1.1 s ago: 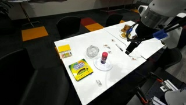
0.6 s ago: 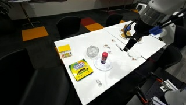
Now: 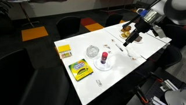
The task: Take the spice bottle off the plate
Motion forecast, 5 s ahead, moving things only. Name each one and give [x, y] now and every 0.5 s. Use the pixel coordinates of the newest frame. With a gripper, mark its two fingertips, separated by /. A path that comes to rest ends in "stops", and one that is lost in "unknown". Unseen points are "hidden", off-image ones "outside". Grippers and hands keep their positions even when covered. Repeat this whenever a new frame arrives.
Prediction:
spice bottle with red cap: [104, 58] [104, 58] [104, 58] [104, 58] [104, 58] [104, 58] [104, 58] [104, 57] [107, 54] [120, 48] [128, 47]
gripper: [126, 41]/[124, 45] [124, 45]/[124, 50] [121, 45]/[122, 52] [117, 45]/[119, 51] [115, 46]/[116, 53] [108, 49]/[110, 56] [103, 51]/[104, 59] [102, 54]/[102, 58] [104, 51]/[104, 55] [119, 44]/[118, 48] [127, 42]/[125, 46]

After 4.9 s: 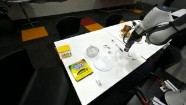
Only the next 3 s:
spice bottle with red cap: [129, 46] [118, 55] [121, 56] [124, 58] [128, 60] [130, 61] [130, 61]
gripper: [127, 42]/[126, 46] [117, 52]/[116, 56] [121, 52]/[119, 55] [124, 53]/[122, 56] [127, 56]/[125, 58] [129, 55]/[126, 60] [128, 52]/[125, 57]

